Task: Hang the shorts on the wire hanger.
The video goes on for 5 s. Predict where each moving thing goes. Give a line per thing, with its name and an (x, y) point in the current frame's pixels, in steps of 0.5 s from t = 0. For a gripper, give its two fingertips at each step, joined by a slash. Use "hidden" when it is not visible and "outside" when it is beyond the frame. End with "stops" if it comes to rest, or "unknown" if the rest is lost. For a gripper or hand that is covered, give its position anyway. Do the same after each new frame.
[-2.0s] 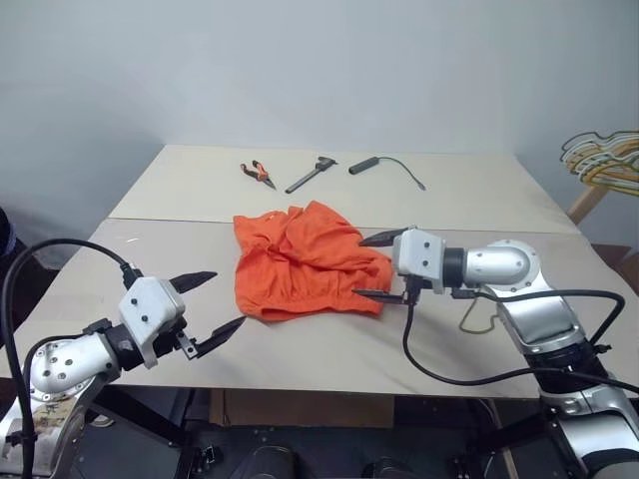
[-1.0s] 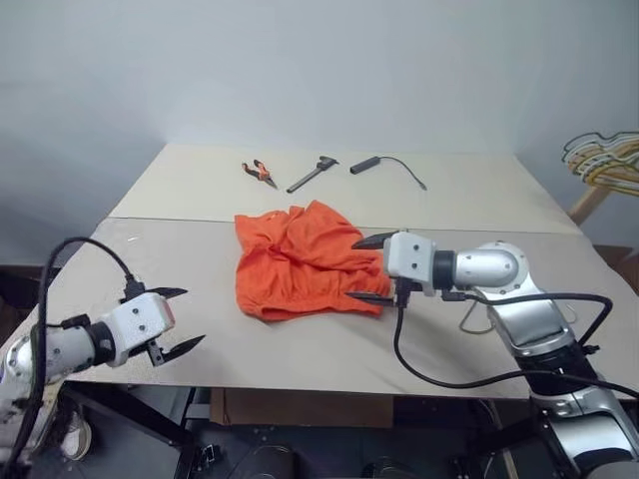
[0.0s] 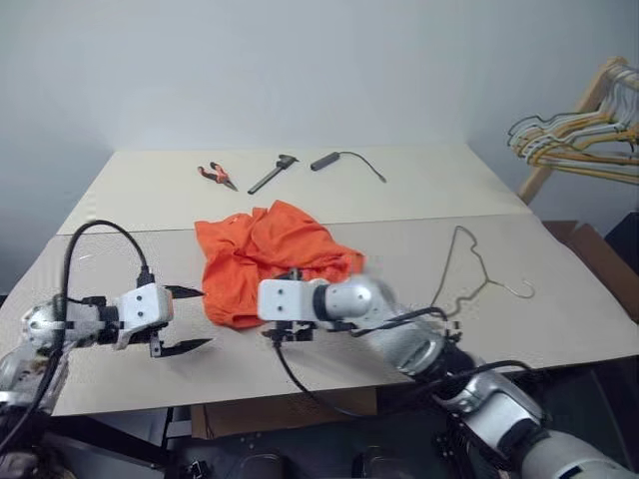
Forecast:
orange shorts: (273, 265) (275, 266) (268, 266) (295, 266) (309, 266) (313, 266) (315, 266) (325, 270) (335, 276) (333, 276) (317, 276)
green wire hanger: (472, 276) (467, 279) (461, 278) (459, 275) (464, 276) (465, 276) (467, 276) (474, 280) (476, 281) (471, 280) (456, 273)
left gripper: (205, 293)/(213, 339) (199, 308)/(211, 356) (205, 307)/(217, 355) (202, 311)/(215, 359) (203, 314)/(215, 361) (204, 315)/(216, 362) (203, 315)/(216, 361) (205, 282)/(215, 324) (232, 268)/(234, 303) (244, 284)/(241, 304) (219, 313)/(218, 319)
right gripper: (268, 283)/(262, 333) (243, 296)/(240, 341) (244, 313)/(243, 319) (335, 301)/(336, 306) (365, 293)/(376, 324) (353, 288)/(367, 328) (353, 303)/(365, 333) (369, 316)/(371, 321) (384, 320)/(386, 325) (377, 314)/(379, 318) (373, 305)/(374, 309)

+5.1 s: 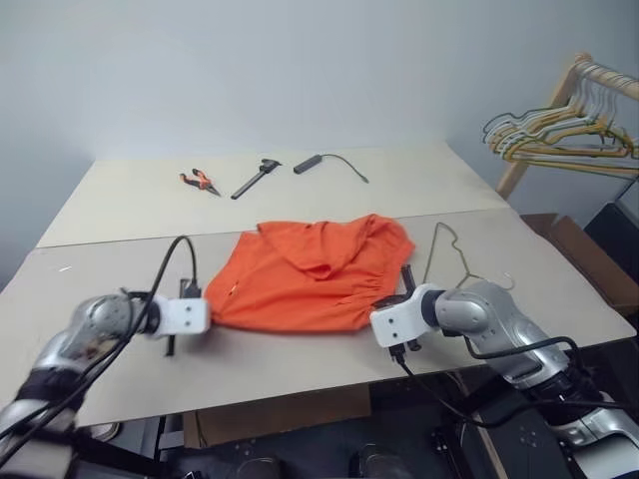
orange shorts: (313, 276) (301, 273) (298, 270) (288, 278) (279, 297) (277, 310) (277, 310) (272, 311) (265, 314) stops
green wire hanger: (453, 271) (462, 276) (462, 277) (455, 275) (451, 274) (453, 275) (455, 275) (452, 273) (446, 274) (445, 275) (438, 269)
left gripper: (214, 318)/(214, 322) (223, 278)/(224, 282) (228, 267)/(229, 271) (206, 317)/(207, 321) (190, 376)/(190, 380) (199, 368)/(201, 392) (225, 311)/(231, 370) (260, 279)/(271, 335) (261, 276)/(272, 333) (268, 275)/(279, 334) (269, 263)/(284, 320)
right gripper: (372, 303)/(373, 307) (357, 269)/(357, 274) (351, 259)/(352, 264) (351, 287)/(352, 292) (355, 320)/(357, 324) (367, 314)/(370, 334) (385, 263)/(385, 308) (407, 245)/(398, 273) (427, 276)/(421, 293) (416, 277)/(410, 282) (412, 282)/(409, 286)

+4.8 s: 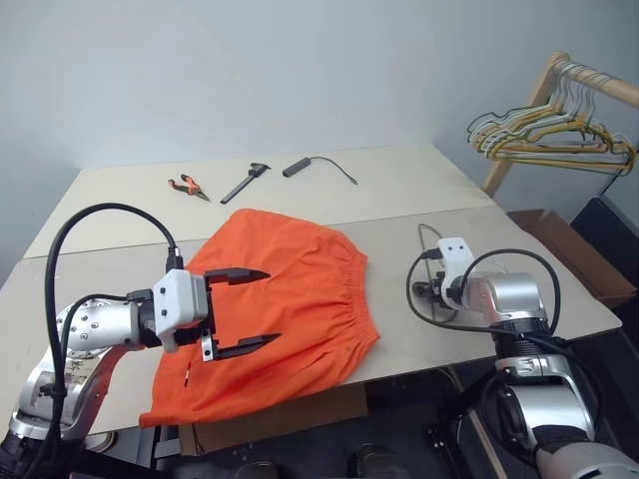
green wire hanger: (443, 275) (429, 259) (382, 193) (312, 149) (297, 162) (271, 164) (235, 146) (235, 150) (235, 152) (297, 149) (403, 251)
left gripper: (271, 275)/(282, 334) (267, 245)/(287, 298) (262, 197)/(294, 222) (275, 161)/(293, 153) (279, 160)/(285, 157) (258, 157)/(263, 155) (209, 148)/(215, 148) (200, 157)/(206, 156) (200, 155)/(206, 154) (250, 213)/(270, 233) (276, 258)/(293, 297)
right gripper: (415, 285)/(412, 289) (407, 277)/(404, 281) (381, 231)/(378, 235) (330, 212)/(326, 216) (324, 223)/(319, 232) (329, 226)/(313, 253) (331, 240)/(321, 276) (302, 252)/(298, 278) (301, 264)/(298, 269) (326, 246)/(324, 251) (415, 314)/(413, 318)

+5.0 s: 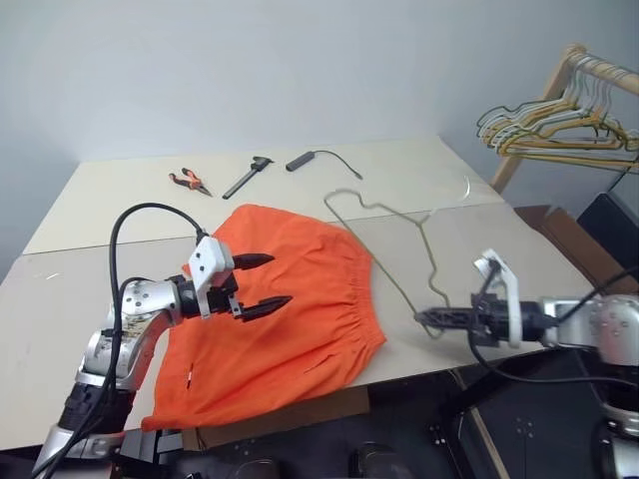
orange shorts: (269, 314) (261, 319) (263, 318) (263, 318) (265, 317) (280, 309) (286, 301) (278, 304) (276, 309) (274, 314) (274, 317)
green wire hanger: (403, 251) (439, 303) (428, 311) (411, 296) (387, 286) (382, 271) (376, 243) (341, 229) (314, 236) (306, 244) (302, 246)
left gripper: (276, 258)/(293, 297) (287, 276)/(300, 320) (285, 275)/(298, 320) (284, 275)/(297, 320) (284, 277)/(298, 322) (285, 280)/(300, 324) (286, 242)/(302, 286) (274, 168)/(284, 220) (270, 191)/(264, 238) (272, 221)/(271, 249) (268, 239)/(270, 249)
right gripper: (415, 314)/(413, 318) (458, 361)/(456, 365) (447, 367)/(445, 371) (436, 351)/(434, 355) (416, 336)/(414, 340) (406, 317)/(405, 321) (401, 292)/(399, 295) (387, 275)/(385, 279) (376, 273)/(374, 277) (371, 276)/(369, 280) (370, 271)/(368, 277)

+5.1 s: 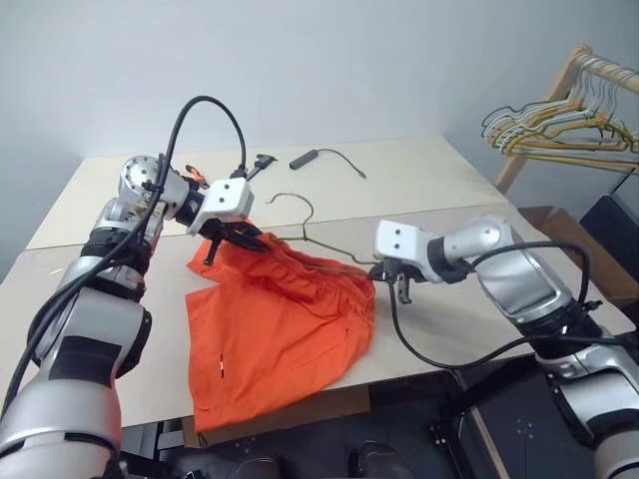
orange shorts: (275, 317) (271, 315) (265, 312) (270, 310) (293, 303) stops
green wire hanger: (302, 246) (294, 234) (292, 224) (291, 223) (288, 225) (285, 237) (286, 245) (290, 248) (291, 246) stops
left gripper: (267, 242)/(270, 249) (259, 234)/(262, 238) (258, 226)/(261, 231) (256, 225)/(258, 230) (250, 227)/(253, 232) (246, 236)/(249, 239) (246, 237)/(249, 241) (249, 237)/(252, 241) (252, 237)/(255, 241) (254, 237)/(257, 241) (257, 232)/(261, 237)
right gripper: (369, 269)/(367, 276) (404, 224)/(388, 259) (370, 285)/(354, 304) (358, 292)/(355, 296) (384, 267)/(382, 271) (386, 266)/(384, 270) (380, 251)/(378, 255) (369, 245)/(367, 251) (358, 245)/(352, 261) (348, 244)/(338, 270) (342, 262)/(339, 267)

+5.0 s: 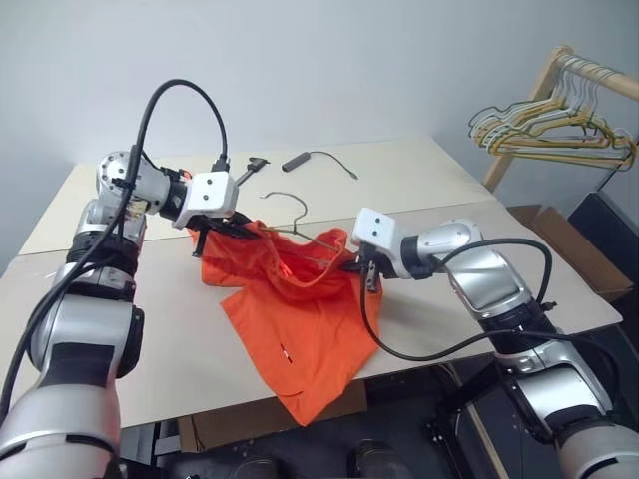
orange shorts: (297, 306) (302, 302) (344, 279) (425, 260) (506, 239) (559, 245) (554, 254) (554, 254) (554, 258) (564, 269) (589, 293)
green wire hanger: (293, 242) (309, 232) (385, 200) (493, 187) (601, 170) hidden hidden hidden hidden hidden hidden
left gripper: (257, 232)/(261, 237) (243, 194)/(246, 237) (240, 136)/(258, 182) (258, 134)/(279, 178) (275, 132)/(295, 174) (281, 132)/(300, 177) (283, 141)/(298, 191) (285, 144)/(299, 196) (285, 145)/(300, 197) (269, 175)/(287, 223) (227, 246)/(252, 283)
right gripper: (342, 262)/(339, 267) (355, 259)/(353, 263) (416, 242)/(413, 246) (485, 224)/(482, 228) (559, 201)/(556, 206) (624, 193)/(621, 198) outside outside outside outside (383, 223)/(361, 242)

